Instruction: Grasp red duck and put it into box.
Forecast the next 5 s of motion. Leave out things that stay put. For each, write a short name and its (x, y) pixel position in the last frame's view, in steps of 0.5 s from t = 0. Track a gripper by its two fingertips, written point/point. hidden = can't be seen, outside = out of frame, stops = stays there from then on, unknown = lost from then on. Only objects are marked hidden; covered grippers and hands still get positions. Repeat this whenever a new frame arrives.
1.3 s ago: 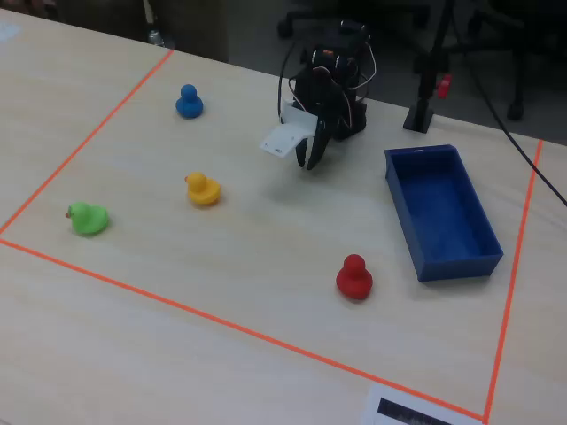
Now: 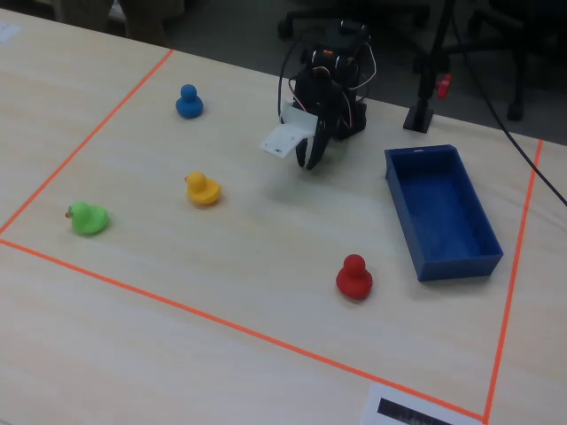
red duck: (354, 278) (354, 278) (354, 278) (354, 278) (354, 278) (354, 278) (354, 278) (352, 276) (357, 240) (418, 154) (452, 177)
black robot gripper: (301, 166)/(309, 169) (301, 166)/(309, 169) (301, 166)/(309, 169) (316, 175)/(337, 181) (335, 187)/(372, 195) (347, 208)/(398, 218) (334, 258)/(391, 266) (323, 265)/(371, 273) (343, 234)/(363, 238) (405, 147)/(423, 153) (439, 166)/(474, 174)

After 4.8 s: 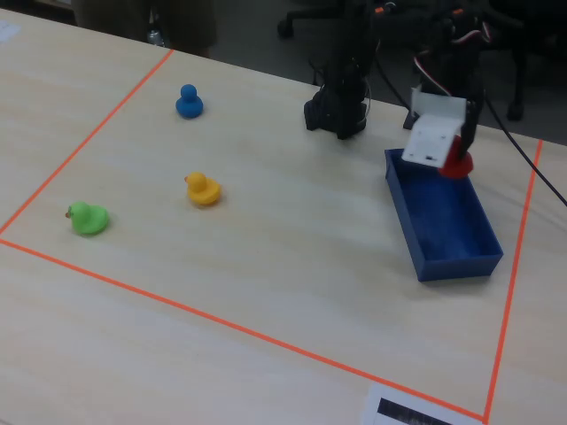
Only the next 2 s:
red duck: (455, 159) (447, 203) (448, 200) (448, 198) (448, 196)
black robot gripper: (441, 154)/(461, 159) (435, 185)/(494, 195) (387, 177)/(429, 185) (339, 169)/(363, 175) (291, 161)/(298, 165)

